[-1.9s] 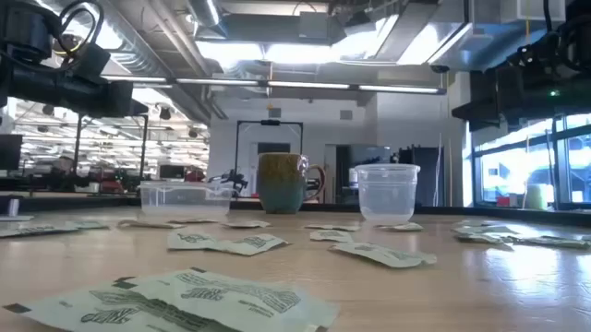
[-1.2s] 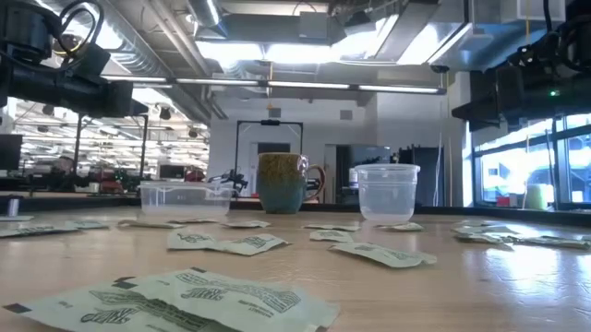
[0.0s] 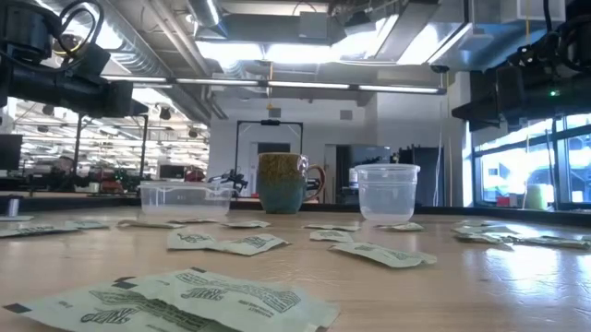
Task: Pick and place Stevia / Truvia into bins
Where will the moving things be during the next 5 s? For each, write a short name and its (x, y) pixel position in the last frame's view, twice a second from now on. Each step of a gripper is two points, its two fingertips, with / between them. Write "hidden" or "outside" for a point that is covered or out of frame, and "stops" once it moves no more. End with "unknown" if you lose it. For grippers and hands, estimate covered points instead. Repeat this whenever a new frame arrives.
robot's right gripper: (452, 113)/(453, 114) (452, 113)/(453, 114) (452, 113)/(453, 114) (452, 113)/(453, 114) (452, 112)/(453, 113) (452, 108)/(453, 109) (451, 110)/(452, 114) (450, 98)/(450, 105) (451, 90)/(450, 97) (451, 97)/(450, 104) (451, 97)/(450, 104)

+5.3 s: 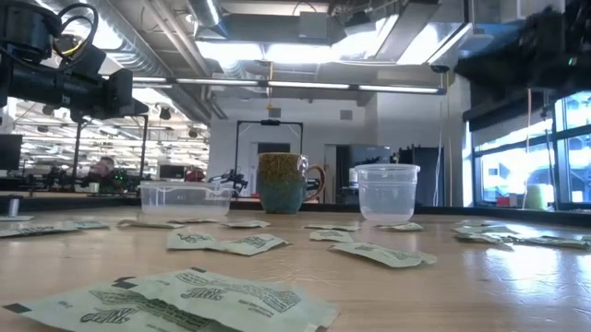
green stevia packet: (400, 227) (400, 227) (400, 227) (400, 227) (399, 227) (398, 225) (395, 217) (387, 168) (380, 122) (383, 148) (388, 193)
robot's right gripper: (458, 58)/(455, 66) outside (377, 55)/(371, 62) (387, 183)/(380, 184) (390, 218)/(384, 216) (392, 228)/(390, 227) (391, 226)/(391, 226) (382, 167)/(382, 167) (377, 104)/(377, 104) (382, 154)/(382, 154) (384, 165)/(384, 165)

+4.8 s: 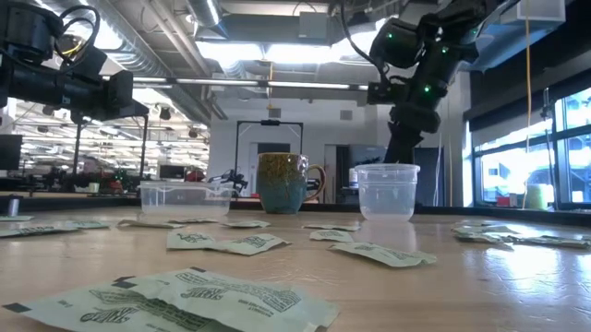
green stevia packet: (389, 184) (388, 207) (386, 215) stops
green stevia packet: (12, 219) (12, 219) (12, 219) (12, 219) (12, 219) (12, 219) (12, 219) (11, 218) (34, 207) (93, 179) (152, 152)
robot's left gripper: (146, 114)/(146, 114) (146, 114)/(146, 114) (155, 99)/(156, 98) (143, 4)/outside (155, 97)/(152, 90) (53, 177)/(53, 177) (29, 200)/(29, 201) (23, 214)/(22, 216) (18, 220)/(18, 220) (41, 204)/(41, 204) (158, 151)/(158, 151)
robot's right gripper: (385, 166)/(385, 166) (384, 164)/(384, 163) (401, 116)/(402, 118) (401, 91)/(402, 94) (400, 88)/(400, 92) (399, 95)/(399, 99) stops

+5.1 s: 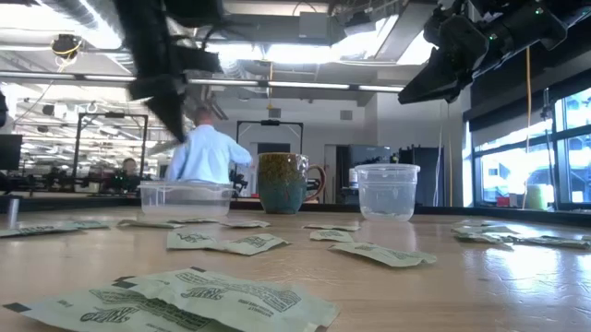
green stevia packet: (164, 147) (193, 168) (188, 195) (188, 208) stops
robot's left gripper: (183, 139)/(183, 140) (207, 161)/(207, 161) (201, 188)/(201, 188) (203, 180)/(203, 181) (208, 142)/(207, 140) (193, 151)/(189, 150) (168, 214)/(164, 214) (169, 220)/(165, 220) (170, 220)/(170, 221) stops

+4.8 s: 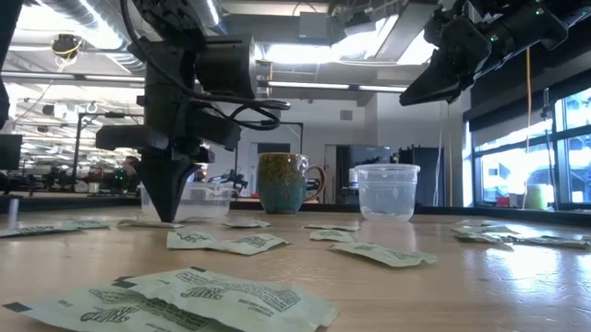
green stevia packet: (188, 219) (190, 219) (192, 219) (194, 219) (193, 219) (188, 219) (189, 174) (192, 159) (186, 191) (184, 204) (183, 208)
robot's left gripper: (169, 217)/(169, 217) (172, 216)/(170, 217) (170, 214)/(163, 216) (182, 214)/(176, 216) (177, 227)/(171, 229) (175, 226)/(174, 226) (173, 172)/(173, 172) (188, 155)/(188, 155) (184, 183)/(184, 183) (182, 188)/(182, 189) (187, 170)/(186, 170)

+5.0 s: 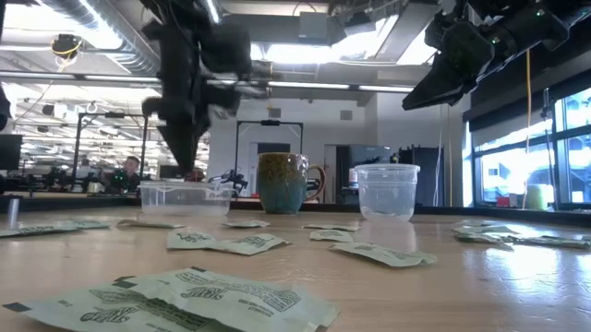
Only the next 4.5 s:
green stevia packet: (151, 224) (151, 224) (151, 224) (150, 224) (149, 222) (148, 206) (165, 172) (185, 172) (176, 204) (175, 207)
robot's left gripper: (187, 170)/(186, 170) (178, 169)/(173, 169) (150, 189)/(142, 189) (140, 212)/(132, 212) (132, 226)/(127, 226) (123, 219)/(123, 220) (169, 154)/(169, 154) (185, 170)/(185, 170) (179, 191)/(179, 192) (177, 162)/(177, 162)
robot's right gripper: (403, 104)/(403, 107) (403, 104)/(403, 107) (403, 104)/(403, 107) (403, 103)/(403, 107) (403, 104)/(403, 107) (403, 104)/(403, 107) (403, 104)/(403, 107) (421, 129)/(423, 132) (455, 160)/(459, 162) (460, 175)/(464, 176)

